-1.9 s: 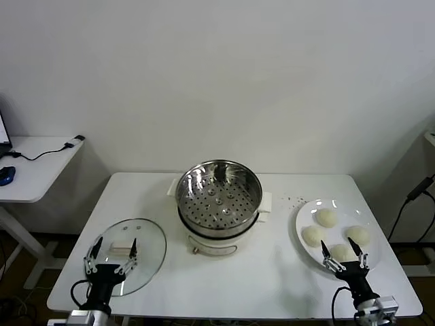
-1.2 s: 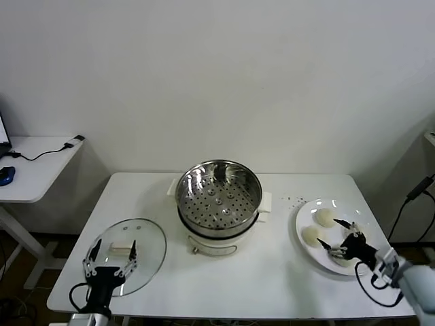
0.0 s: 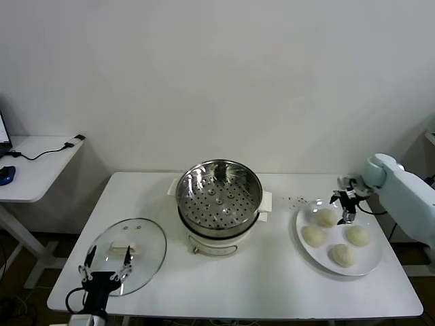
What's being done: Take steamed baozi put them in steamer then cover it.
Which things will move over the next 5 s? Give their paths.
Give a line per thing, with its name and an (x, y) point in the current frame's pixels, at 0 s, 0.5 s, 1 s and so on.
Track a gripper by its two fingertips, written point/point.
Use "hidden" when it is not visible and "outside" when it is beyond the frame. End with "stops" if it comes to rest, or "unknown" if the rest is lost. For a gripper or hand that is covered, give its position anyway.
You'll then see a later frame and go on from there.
white baozi: (326, 217) (324, 217) (325, 215) (290, 190) (255, 164) (226, 166) (218, 180) (220, 183) stops
robot's right gripper: (330, 206)/(337, 227) (324, 210)/(330, 229) (324, 206)/(331, 224) (292, 165)/(305, 181) (237, 151)/(257, 159) (209, 172)/(230, 174) (209, 183)/(229, 184) (208, 180)/(232, 182) (231, 153)/(253, 165) (295, 169)/(304, 192) (313, 212)/(319, 236)

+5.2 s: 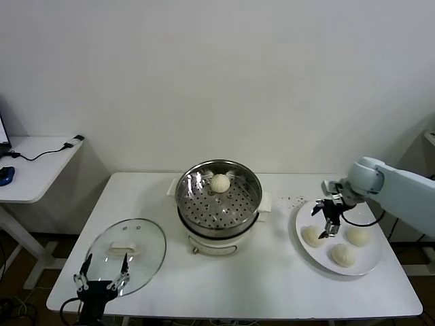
white baozi: (313, 236) (313, 235) (312, 235) (310, 210) (272, 178) (228, 166) (196, 189) (194, 201) stops
robot's left gripper: (91, 254)/(125, 254) (93, 256)/(126, 256) (92, 257)/(126, 257) (94, 257)/(128, 257) (100, 255)/(134, 255) (99, 254)/(133, 254) (99, 256)/(133, 256) (99, 257)/(132, 257) (100, 256)/(134, 256) (102, 251)/(136, 251) (100, 254)/(133, 255)
robot's right gripper: (316, 221)/(321, 244) (315, 226)/(319, 248) (312, 228)/(316, 247) (309, 199)/(312, 217) (269, 156)/(271, 173) (215, 161)/(218, 178) (196, 188)/(199, 205) (194, 194)/(198, 215) (212, 178)/(216, 200) (271, 174)/(278, 197) (322, 212)/(330, 236)

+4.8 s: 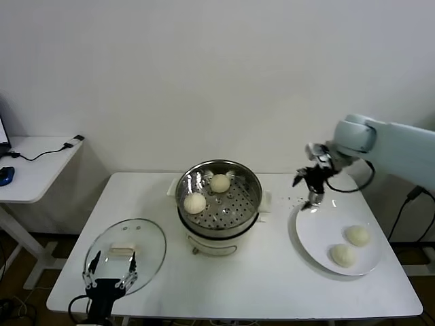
white baozi: (343, 255) (343, 255) (342, 255) (343, 254) (331, 225) (288, 175) (243, 184) (227, 211) (222, 220) stops
robot's left gripper: (100, 252)/(134, 253) (100, 255)/(133, 256) (99, 260)/(133, 260) (99, 260)/(133, 261) (100, 259)/(134, 260) (103, 257)/(136, 258) (100, 259)/(133, 259) (97, 262)/(130, 262) (97, 263)/(131, 262) (98, 263)/(131, 263) (99, 258)/(133, 258)
robot's right gripper: (305, 196)/(313, 220) (335, 230)/(343, 255) (340, 243)/(349, 268) (342, 246)/(349, 267) (326, 215)/(337, 233) (274, 161)/(292, 173) (225, 185)/(247, 189) (215, 216)/(237, 215) (209, 225)/(235, 224) (213, 204)/(240, 205) (250, 158)/(268, 177)

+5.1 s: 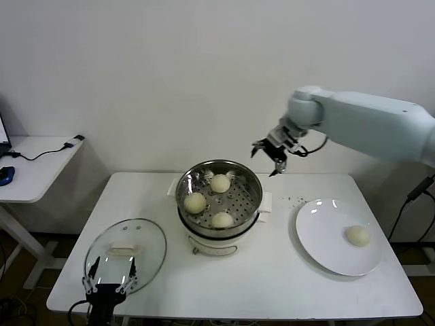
white baozi: (358, 235) (358, 235) (358, 235) (358, 235) (357, 235) (348, 219) (301, 167) (251, 165) (242, 185) (242, 197) (242, 198)
robot's left gripper: (99, 257)/(133, 258) (100, 258)/(134, 259) (100, 260)/(134, 261) (100, 261)/(134, 262) (100, 261)/(134, 262) (103, 262)/(137, 263) (109, 259)/(143, 261) (109, 258)/(142, 260) stops
robot's right gripper: (264, 156)/(279, 177) (329, 188)/(335, 212) (359, 215)/(365, 239) (358, 224)/(364, 247) (357, 229)/(362, 248) (345, 209)/(348, 227) (296, 159)/(298, 176) (250, 162)/(254, 179) (243, 182)/(247, 199) (242, 191)/(247, 210) (242, 182)/(246, 203)

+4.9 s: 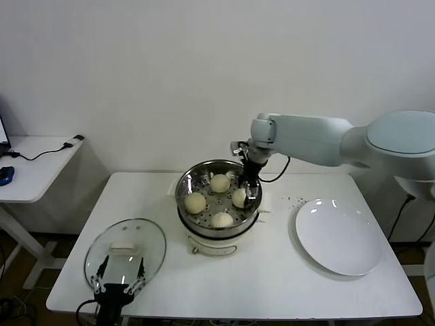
glass lid with white handle: (126, 257) (126, 257) (126, 257) (126, 257) (126, 257) (126, 257) (126, 257) (125, 256) (124, 255) (122, 252) (106, 239)
robot's left gripper: (109, 256)/(142, 258) (109, 254)/(143, 256) (108, 249)/(142, 251) (107, 240)/(140, 247) (113, 237)/(130, 255) (120, 237)/(125, 255) (122, 233)/(124, 250) (123, 227)/(126, 242) (124, 231)/(125, 237) (124, 229)/(125, 231) (106, 215)/(107, 216)
robot's right gripper: (241, 185)/(246, 205) (243, 169)/(246, 191) (246, 149)/(237, 171) (272, 146)/(254, 161) (312, 172)/(291, 179) (329, 196)/(307, 201) (338, 206)/(315, 211) (338, 213)/(315, 218) (335, 217)/(312, 222) stops

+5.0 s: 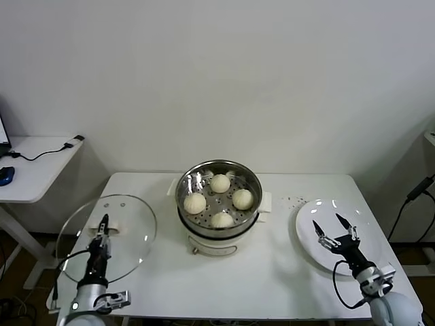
glass lid with white handle: (106, 239) (111, 215) (161, 198) (201, 190) (217, 191) (219, 193) stops
robot's left gripper: (106, 215)/(107, 216) (109, 190)/(109, 191) (156, 169)/(157, 171) (202, 163)/(203, 165) (219, 165)/(219, 166) (219, 167)/(219, 168) (219, 169)/(219, 170) (219, 171)/(219, 172) (217, 166)/(218, 175) (211, 163)/(215, 183) (174, 172)/(188, 191)
robot's right gripper: (335, 217)/(312, 223) (333, 215)/(310, 222) (335, 212)/(312, 219) (341, 214)/(318, 220) (345, 216)/(321, 222) (345, 217)/(321, 223) (344, 217)/(320, 223) (344, 216)/(320, 222) (344, 215)/(320, 221) stops

